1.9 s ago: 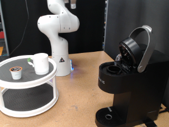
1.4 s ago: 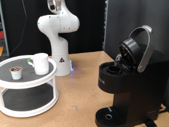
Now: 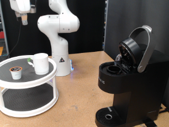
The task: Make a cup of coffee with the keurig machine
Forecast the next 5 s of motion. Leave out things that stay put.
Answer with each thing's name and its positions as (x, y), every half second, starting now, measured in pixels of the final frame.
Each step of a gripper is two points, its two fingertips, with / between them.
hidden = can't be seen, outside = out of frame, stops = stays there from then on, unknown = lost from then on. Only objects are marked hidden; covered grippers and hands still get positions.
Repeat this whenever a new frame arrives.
white coffee pod with orange rim: (16, 73) (16, 73) (16, 73) (16, 73) (16, 73) (16, 73) (16, 73) (16, 73) (16, 73) (16, 65) (16, 55)
robot gripper: (25, 24)/(20, 21) (20, 29)/(14, 24) (14, 31)/(9, 25) (13, 33)/(8, 27) (17, 45)/(11, 38) (18, 59)/(13, 51) (18, 69)/(13, 61) (17, 74)/(14, 66) (17, 74)/(14, 69) (17, 66)/(14, 62) (17, 56)/(15, 52)

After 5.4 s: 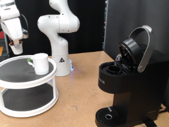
white coffee pod with orange rim: (16, 47) (31, 47) (45, 46) (67, 41) (79, 40) (94, 38) (96, 39) (100, 39) (99, 41) (104, 48) (110, 54)
robot gripper: (17, 48)/(15, 44) (30, 46)/(29, 42) (44, 44)/(44, 41) (63, 41)/(65, 37) (76, 39)/(77, 36) (93, 38)/(92, 35) (97, 39)/(93, 36) (101, 39)/(96, 36) (100, 42)/(95, 38) (105, 49)/(100, 45) (112, 55)/(106, 51)

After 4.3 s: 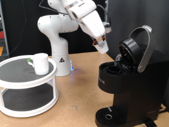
white coffee pod with orange rim: (101, 45) (108, 52) (112, 57) (113, 61) (111, 63) (112, 64) (113, 66) (114, 68) stops
robot gripper: (102, 46)/(97, 42) (110, 52)/(104, 48) (115, 58)/(109, 54) (115, 62)/(109, 57) (114, 64)/(107, 59) (114, 65)/(108, 60) (116, 68)/(109, 63) (118, 70)/(110, 63) (116, 66)/(108, 59) (110, 59)/(103, 53) (105, 51)/(100, 46)

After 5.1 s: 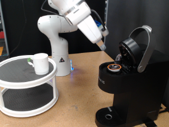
black Keurig lid with silver handle: (137, 49) (137, 49) (137, 49) (137, 49) (137, 49) (137, 49) (137, 49) (137, 49) (137, 49) (136, 49) (130, 50)
robot gripper: (104, 49)/(99, 44) (99, 36)/(95, 32) (101, 35)/(96, 31) (123, 31)/(113, 29) (134, 29)/(123, 27) (140, 27)/(131, 26) (142, 24)/(137, 24) (147, 21)/(144, 22) (151, 24)/(149, 24) (151, 27)/(149, 27) (137, 27)/(135, 27)

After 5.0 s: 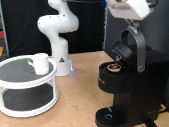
black Keurig lid with silver handle: (130, 50) (125, 56) (122, 61) (121, 63) stops
robot gripper: (137, 27)/(135, 27) (117, 37)/(114, 37) (105, 49)/(103, 48) (99, 60)/(97, 58) (97, 62)/(96, 61) (96, 58)/(95, 56) (96, 52)/(95, 51) (103, 46)/(101, 45) (105, 43)/(105, 41) (94, 37)/(94, 36) (85, 33)/(86, 31)

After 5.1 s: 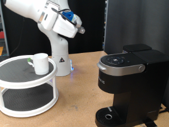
robot gripper: (83, 32)/(84, 30) (71, 27)/(72, 26) (60, 23)/(61, 22) (48, 22)/(49, 21) (42, 25)/(43, 23) (34, 29)/(36, 27) (29, 30)/(31, 29) (26, 31)/(28, 30) (26, 33)/(28, 31) (25, 35)/(28, 33) (26, 40)/(29, 39)

